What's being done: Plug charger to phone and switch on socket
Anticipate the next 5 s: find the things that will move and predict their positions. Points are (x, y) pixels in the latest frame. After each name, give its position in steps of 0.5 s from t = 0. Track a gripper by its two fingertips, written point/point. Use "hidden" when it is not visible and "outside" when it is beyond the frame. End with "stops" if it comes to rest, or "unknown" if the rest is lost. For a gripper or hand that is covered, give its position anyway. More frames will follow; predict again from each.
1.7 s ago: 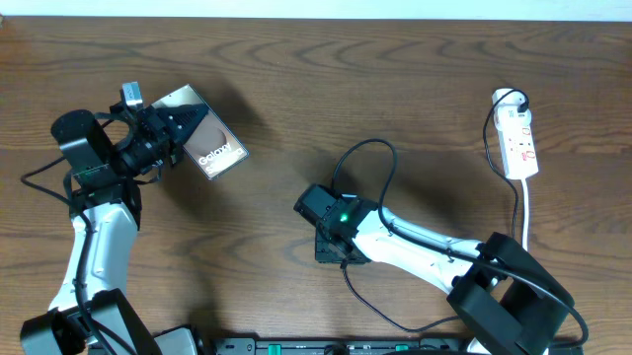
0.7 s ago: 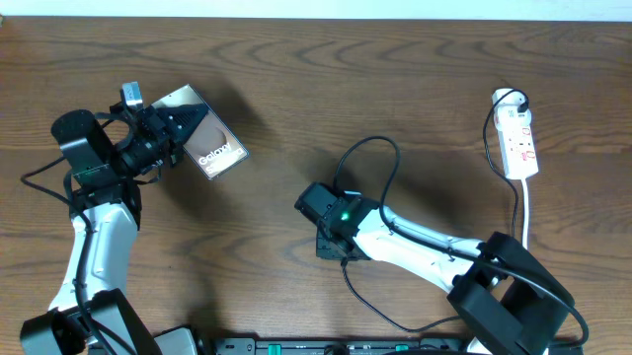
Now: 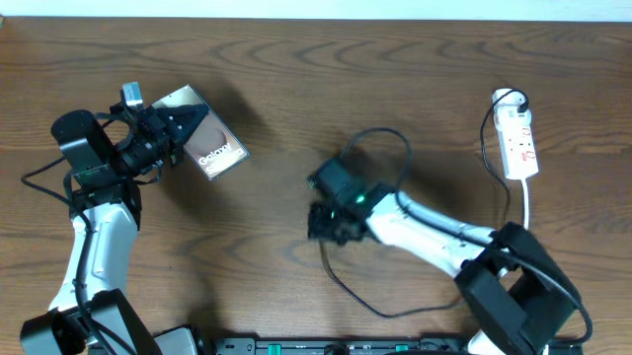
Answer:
Galaxy phone: (200, 132) (200, 131) (200, 130) (213, 117) (226, 108) (231, 104) (235, 100) stops
black charger cable: (472, 281) (459, 275) (445, 269) (441, 262) (445, 259) (443, 255) (438, 250) stops
robot's left gripper: (205, 110)/(205, 108) (205, 106)/(205, 105) (208, 108)/(208, 107) (214, 93)/(214, 92) (238, 88)/(238, 88) (230, 74)/(230, 73) (242, 75)/(242, 75) (245, 78)/(245, 77) stops
robot's right gripper: (320, 234)/(320, 234) (306, 187)/(306, 187) (279, 204)/(279, 204) (270, 196)/(270, 196) (289, 174)/(289, 174) (286, 163)/(286, 163) (279, 165)/(279, 165) stops

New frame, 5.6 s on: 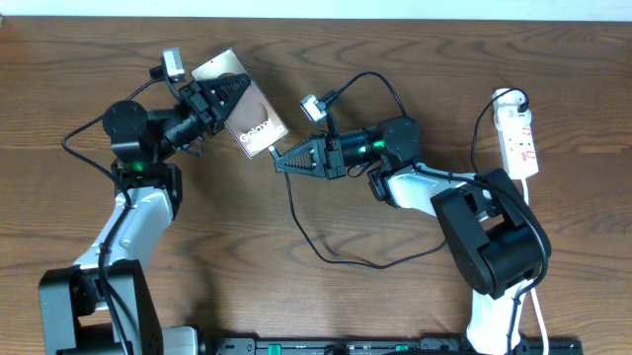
Galaxy phone: (240, 104) (241, 105) (241, 105) (224, 106) (206, 108) (199, 109) (207, 135) (228, 165) (243, 182) (244, 188) (241, 189)
black charger cable: (437, 249) (437, 249) (437, 249) (429, 245) (421, 240) (417, 238) (420, 242) (430, 252) (438, 259) stops
robot's left gripper: (249, 80)/(249, 79) (251, 81)/(251, 81) (251, 81)/(251, 81) (244, 84)/(244, 84) (212, 83)/(213, 83) (206, 85)/(206, 84) (218, 116)/(218, 115) (230, 150)/(230, 149) (247, 165)/(247, 165) (246, 176)/(247, 175) (242, 176)/(243, 175)
robot's right gripper: (278, 165)/(278, 165) (278, 164)/(278, 164) (276, 152)/(276, 152) (280, 143)/(275, 141) (280, 141)/(283, 146) (318, 133)/(334, 143) (379, 125)/(419, 135) (387, 128)/(430, 139) stops

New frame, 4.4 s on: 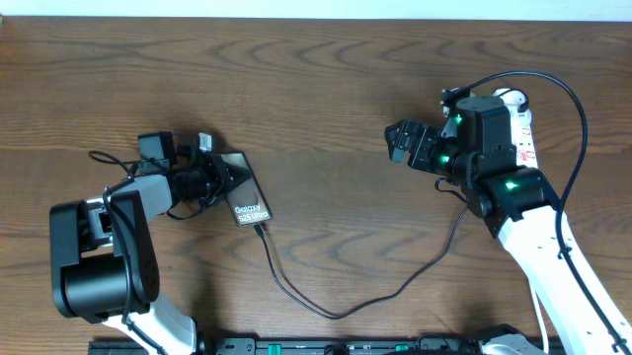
Galaxy phone: (245, 188) (242, 189) (239, 191) (235, 194) (231, 196) (225, 200) (220, 204) (221, 198) (226, 200) (232, 208) (234, 209)
robot's left gripper: (247, 175)/(248, 174) (242, 177)/(243, 176) (240, 178)/(246, 172) (236, 180)/(252, 163) (228, 185)/(247, 166) (222, 190)/(243, 170) (215, 198)/(238, 177) (218, 184)/(240, 165) (221, 193)/(242, 173) (219, 207)/(242, 186) (217, 216)/(241, 194)

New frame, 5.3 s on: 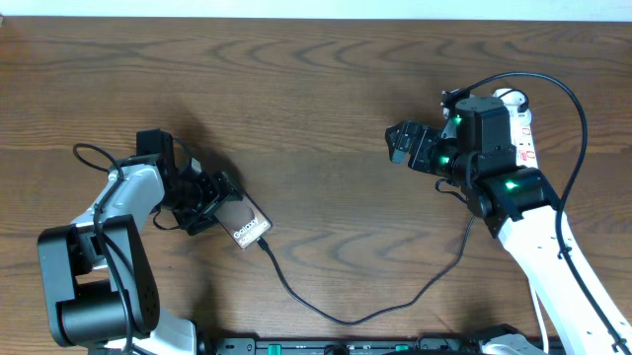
robot's left gripper: (215, 223)/(239, 200) (215, 222)/(240, 200) (190, 202)/(221, 185) (201, 173)/(231, 161) stops
robot's right gripper: (388, 133)/(431, 144) (389, 133)/(431, 145) (389, 136)/(431, 148) (501, 81)/(545, 101) (512, 110)/(543, 125) (508, 115)/(541, 127) (496, 116)/(528, 127) (492, 119)/(523, 132) (503, 119)/(536, 133) (500, 115)/(532, 130) (497, 114)/(527, 131)

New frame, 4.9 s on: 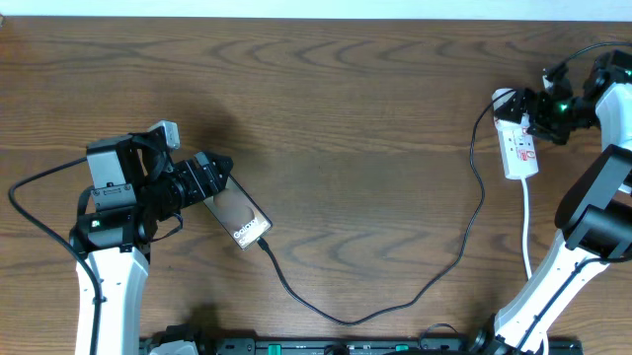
robot's right gripper: (497, 113)/(528, 129) (497, 110)/(527, 126) (496, 108)/(524, 124) (496, 109)/(525, 125) (498, 114)/(528, 131) (497, 113)/(527, 130) (493, 110)/(523, 127) (493, 111)/(523, 128) (509, 124)/(542, 148) (559, 95)/(607, 122) (584, 92)/outside

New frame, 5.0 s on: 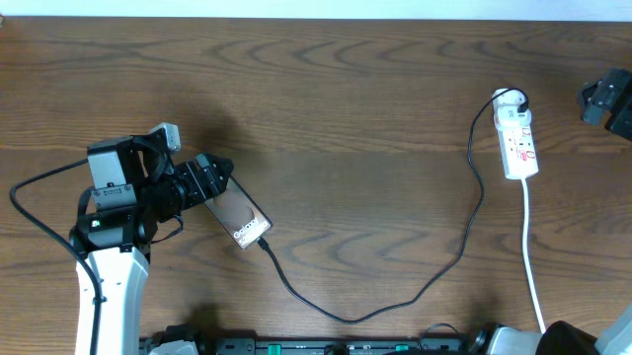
robot's left gripper: (202, 175)/(231, 163) (202, 175)/(231, 163) (195, 179)/(227, 168) (179, 168)/(225, 178) (175, 194)/(219, 200) (168, 200)/(212, 202) stops
robot's right gripper: (584, 92)/outside (584, 92)/outside (584, 92)/outside (584, 92)/outside (584, 92)/outside (584, 92)/outside (584, 92)/outside (584, 92)/outside (572, 74)/outside (511, 119)/(572, 126) (481, 192)/(529, 206)

